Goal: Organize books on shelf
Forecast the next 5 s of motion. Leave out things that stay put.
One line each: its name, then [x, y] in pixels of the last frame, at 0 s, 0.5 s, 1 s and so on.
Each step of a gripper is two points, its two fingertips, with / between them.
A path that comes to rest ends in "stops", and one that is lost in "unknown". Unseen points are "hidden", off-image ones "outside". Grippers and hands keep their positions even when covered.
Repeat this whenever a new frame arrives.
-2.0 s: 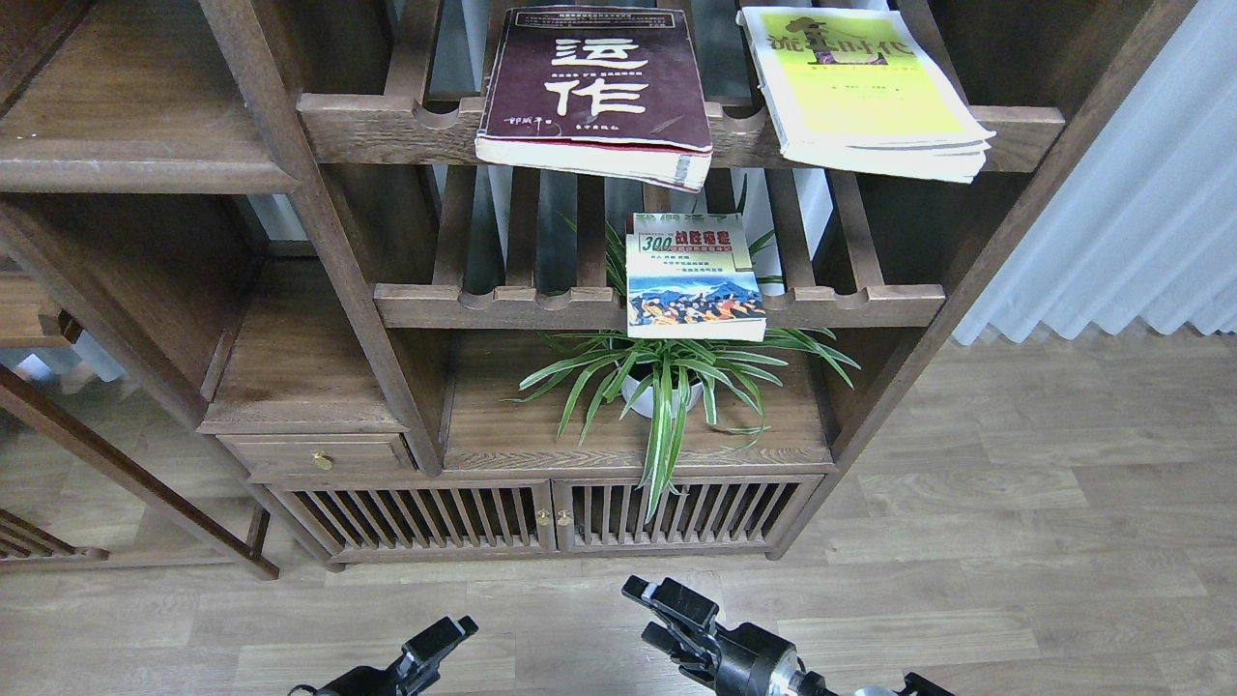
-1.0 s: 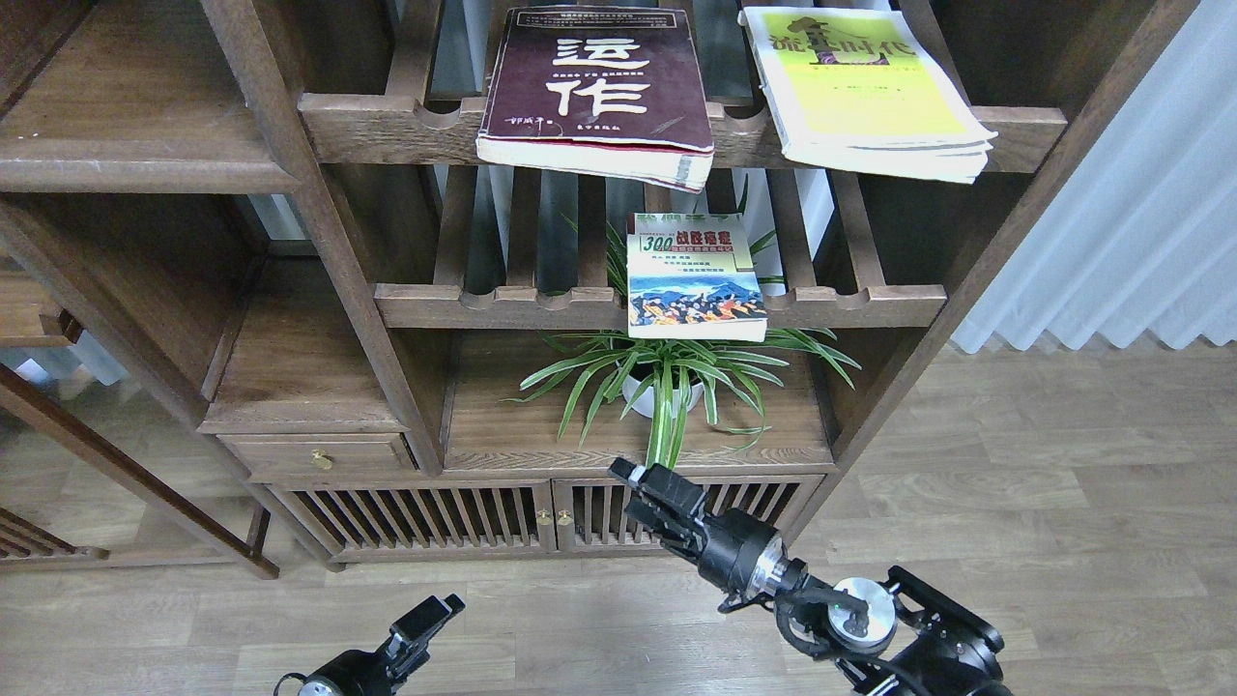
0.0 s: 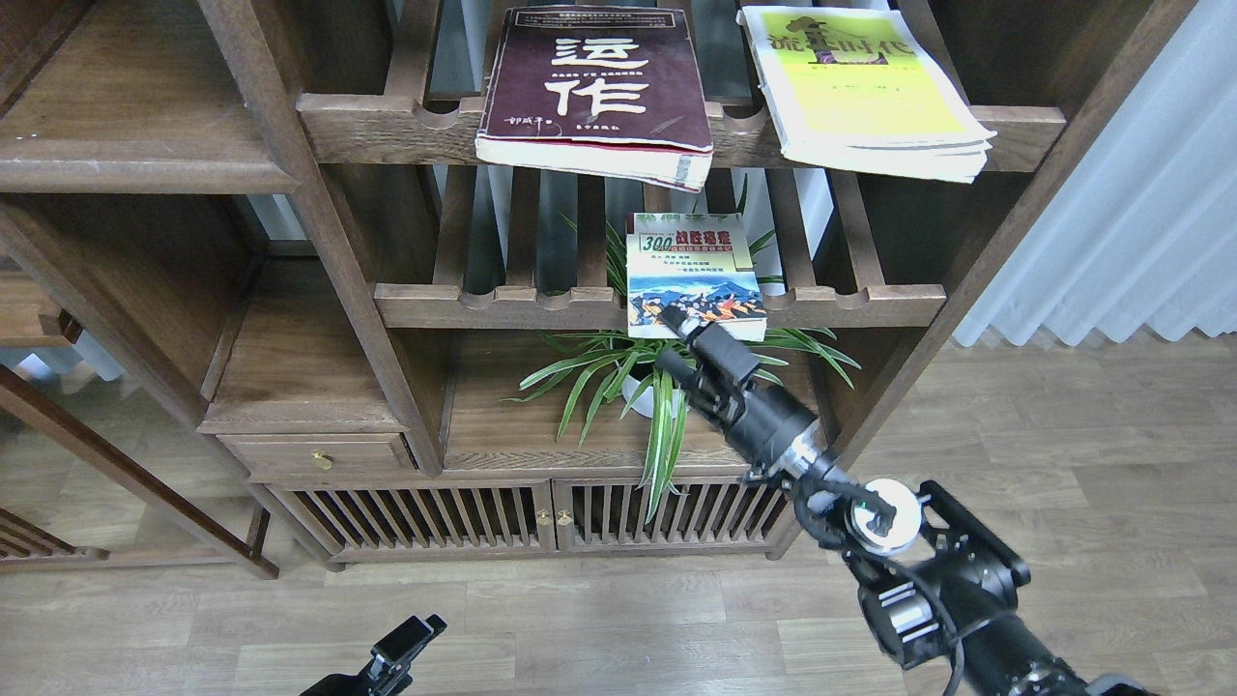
small book with mountain cover: [694, 276] [697, 271] [695, 270] [691, 267] [683, 266] [654, 321] [598, 473] [587, 526] [594, 538] [582, 538] [572, 531]
robot's left gripper: [414, 628]/[463, 682] [410, 625]/[460, 678] [408, 626]/[458, 679] [408, 626]/[458, 679] [408, 627]/[458, 680] [401, 627]/[452, 680] [470, 595]/[524, 648] [505, 574]/[565, 625] [515, 560]/[578, 610] [519, 517]/[577, 567] [555, 502]/[592, 538]
robot's right gripper: [686, 324]/[626, 376] [707, 287]/[647, 335] [727, 288]/[667, 331] [718, 281]/[688, 301] [701, 286]/[699, 288] [688, 376]/[685, 378] [647, 515]/[645, 517] [618, 537]/[616, 539] [614, 559]/[612, 561] [604, 550]/[602, 552] [592, 547]/[590, 550]

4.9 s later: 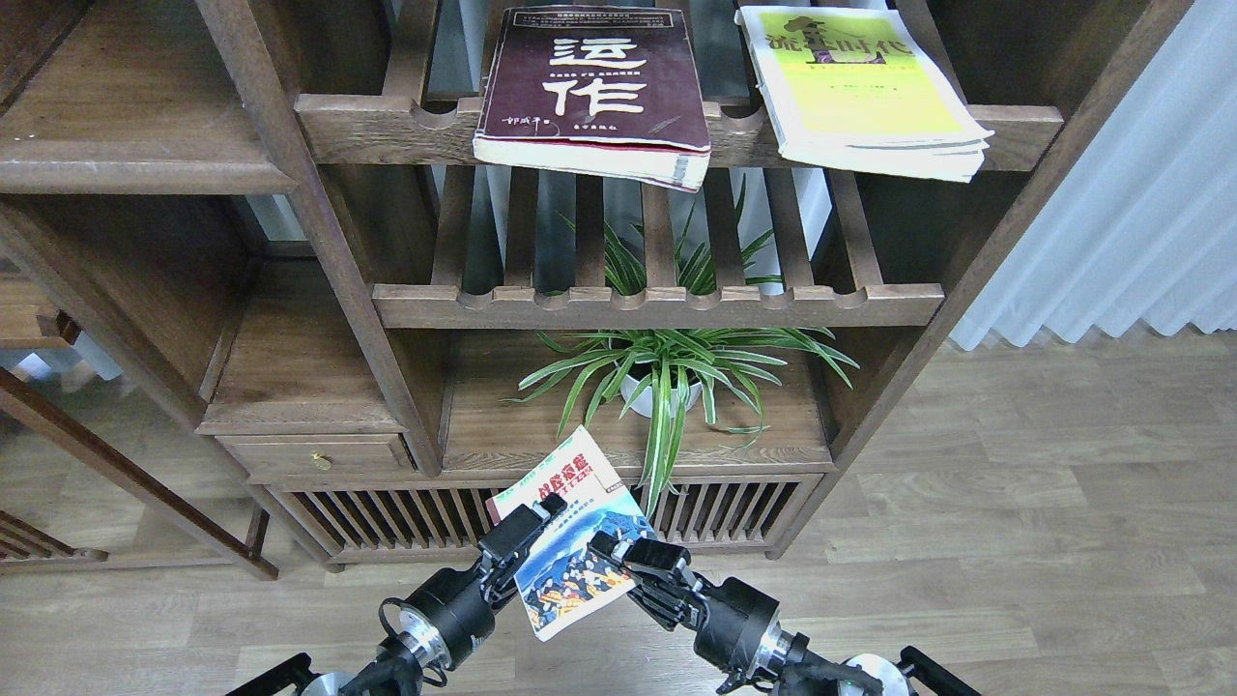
small book with mountain cover: [572, 532] [569, 528] [548, 533] [384, 548] [153, 492] [34, 319] [13, 195] [15, 83] [69, 48] [62, 2] [60, 4]
robot's left gripper: [550, 501]/[594, 545] [557, 495]/[558, 495] [564, 500]/[564, 500] [364, 520]/[365, 521] [171, 464]/[173, 467] [12, 266]/[15, 271] outside outside outside outside outside
robot's right gripper: [593, 549]/[591, 551] [591, 545]/[589, 549] [630, 512]/[583, 578] [647, 525]/[601, 588] [655, 523]/[608, 583] [656, 523]/[609, 583] [658, 526]/[611, 586] [664, 532]/[617, 591] stops

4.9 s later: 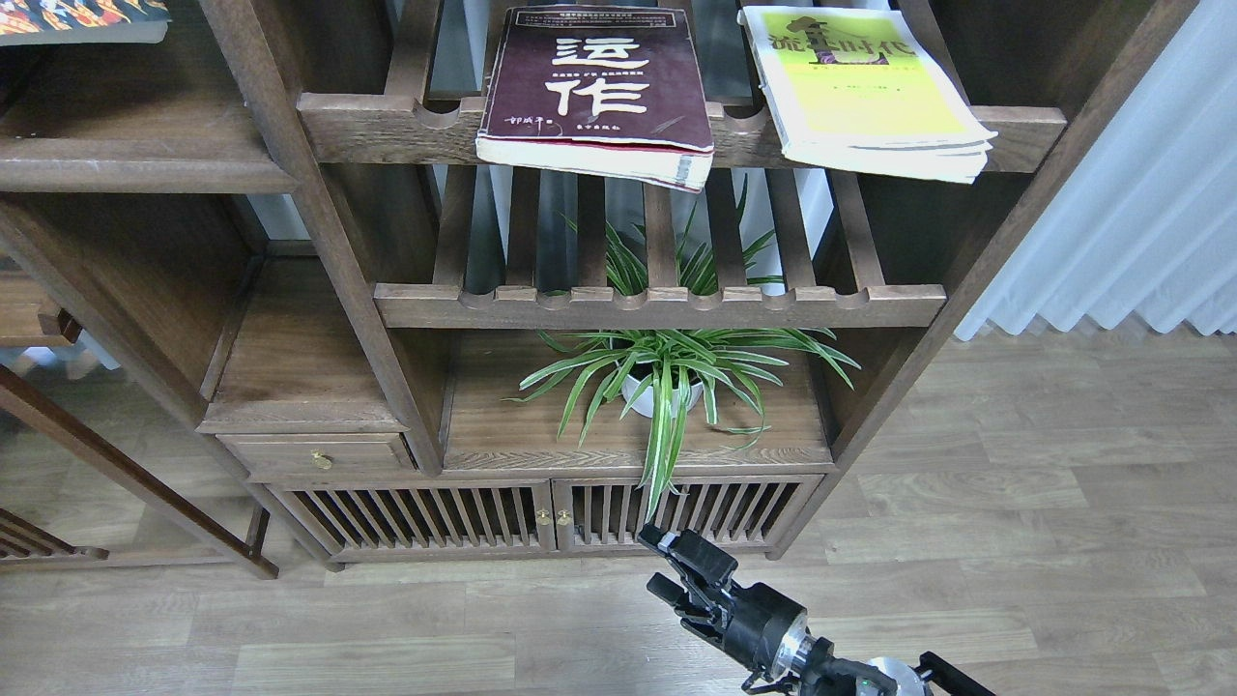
small book with mountain cover: [54, 0] [99, 35] [139, 66] stops
robot's left gripper: outside outside outside outside outside outside/[53, 82] [37, 325]/[62, 423] [322, 562]/[355, 638] [376, 599]/[413, 670] [360, 605]/[398, 676] [346, 598]/[386, 667]
robot's right gripper: [670, 534]/[623, 591] [671, 535]/[623, 592] [671, 537]/[623, 594] [674, 536]/[626, 592] [676, 534]/[627, 589] [675, 535]/[626, 590] [671, 539]/[623, 595] [635, 455]/[580, 517] [774, 296]/[703, 350] [854, 201]/[772, 252] [879, 144]/[795, 194]

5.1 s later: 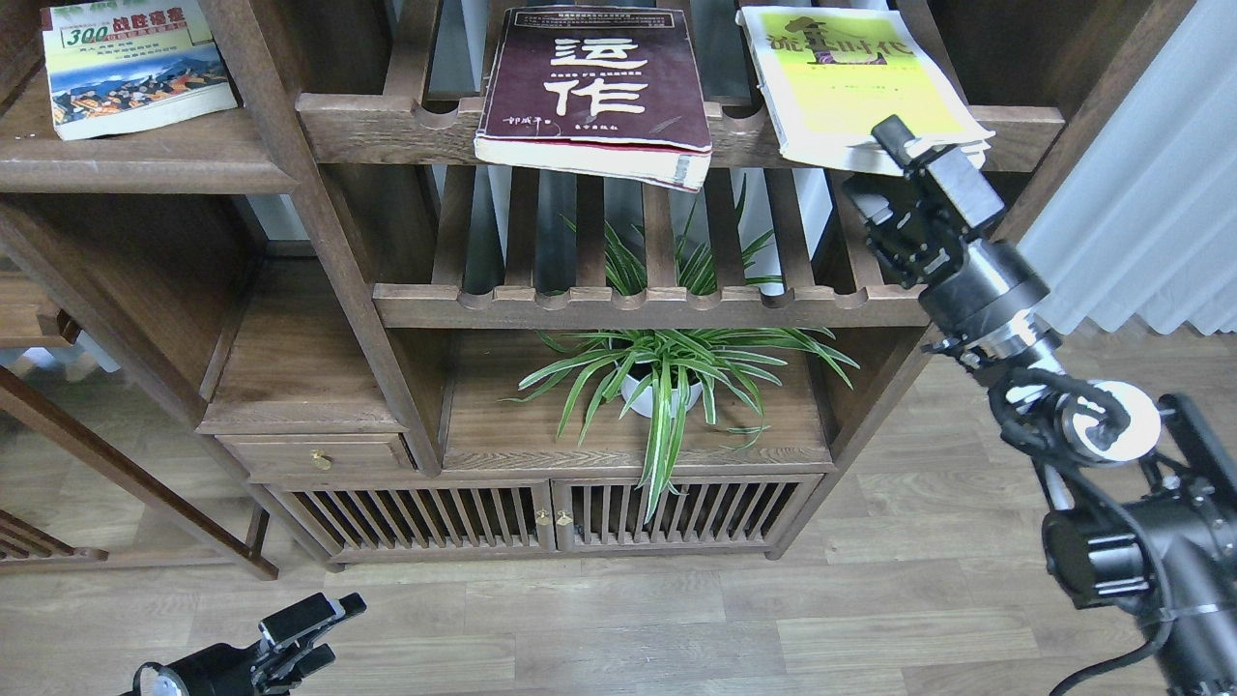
yellow-green book: [864, 91] [864, 91] [860, 79] [947, 54] [1004, 157] [890, 437] [741, 447] [608, 467] [565, 453] [575, 461] [584, 471]
robot's left gripper: [342, 599]/[381, 666] [339, 596]/[379, 663] [330, 597]/[370, 664] [328, 596]/[369, 662] [350, 598]/[392, 663] [404, 599]/[447, 663] [483, 546]/[534, 612] [524, 490]/[580, 554] [573, 479]/[630, 547] [533, 555]/[589, 629] [444, 516]/[505, 584]
robot's right gripper: [893, 135]/[809, 187] [916, 85]/[843, 132] [878, 97]/[875, 99] [959, 64]/[958, 64] [1013, 293]/[1012, 294] [901, 444]/[901, 444] [726, 449]/[726, 449] [613, 486]/[613, 487] [574, 498]/[573, 498] [589, 498]/[589, 498] [599, 505]/[599, 505]

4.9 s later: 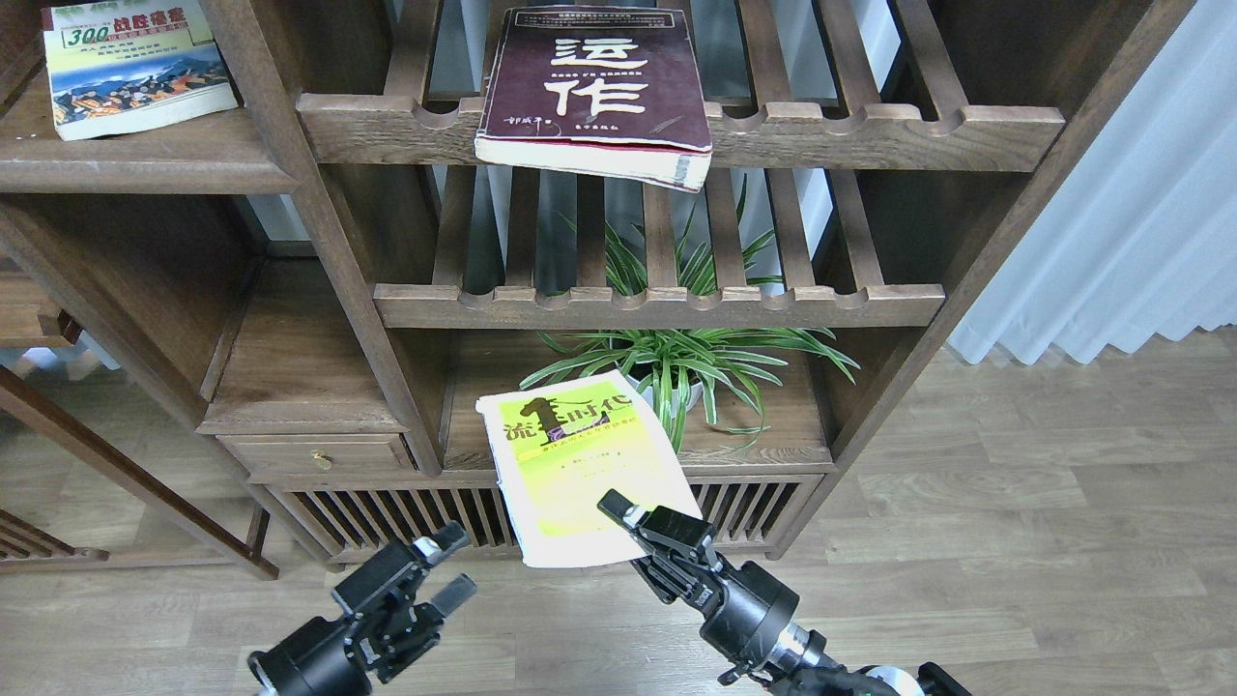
yellow-green book: [586, 470] [575, 475] [580, 464] [586, 440] [576, 421] [437, 440] [197, 380] [23, 193] hidden [0, 57] [1, 23]
robot's left gripper: [460, 525]/[519, 595] [454, 447]/[517, 511] [547, 421]/[596, 466] [599, 420]/[599, 420] [577, 425]/[577, 425] [445, 445]/[445, 446] [221, 441]/[222, 444] outside outside outside outside
robot's right gripper: [599, 504]/[598, 504] [588, 510]/[588, 511] [583, 504]/[583, 505] [582, 498]/[580, 500] [623, 466]/[567, 537] [638, 481]/[585, 546] [643, 490]/[592, 553] [647, 487]/[597, 549] [649, 483]/[599, 545] [651, 488]/[600, 549] [652, 496]/[601, 557]

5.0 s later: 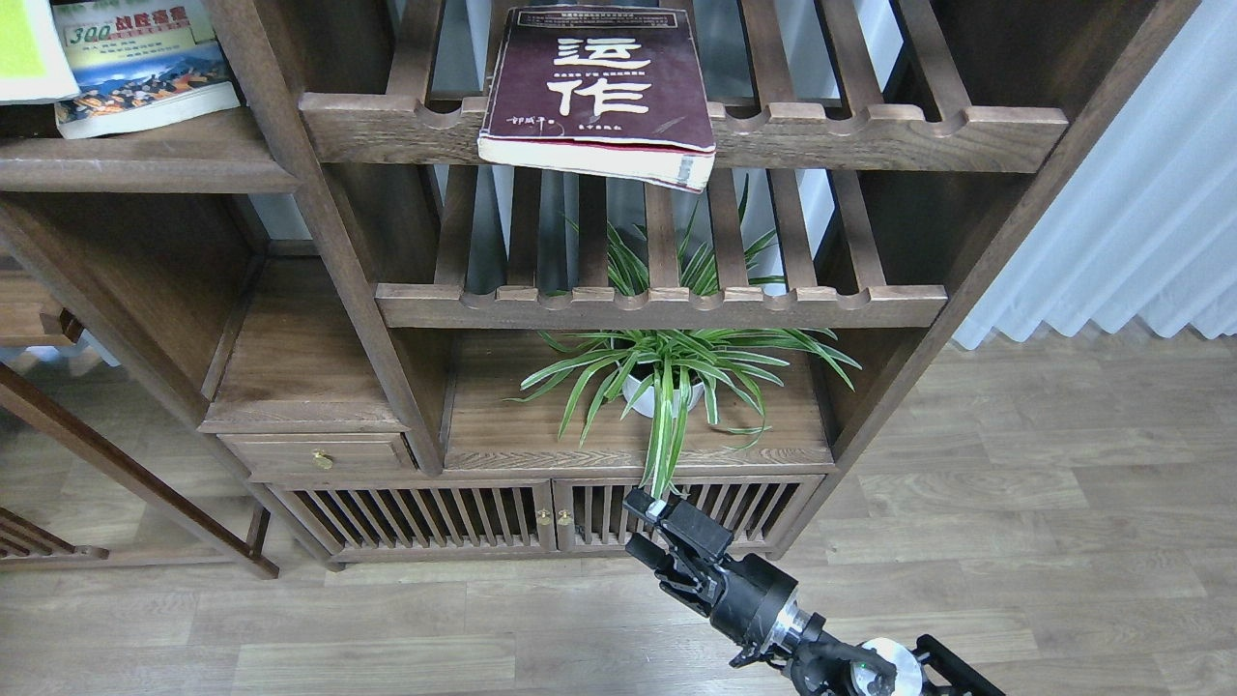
small book with mountain cover: [139, 66] [130, 69] [111, 77] [80, 87] [48, 102] [91, 86] [88, 89] stops
yellow-green book: [0, 23] [28, 4] [29, 37] [12, 62] [12, 82] [36, 69] [28, 69] stops
robot's left gripper: outside outside outside outside outside outside outside outside outside [31, 435]/[41, 538] [331, 496]/[369, 565]
robot's right gripper: [652, 496]/[601, 557] [652, 507]/[601, 569] [650, 510]/[599, 572] [651, 510]/[601, 572] [652, 511]/[601, 573] [653, 522]/[602, 584] [653, 538]/[602, 601] [644, 552]/[594, 617] [646, 551]/[597, 615] [646, 529]/[596, 592] [636, 458]/[583, 523]

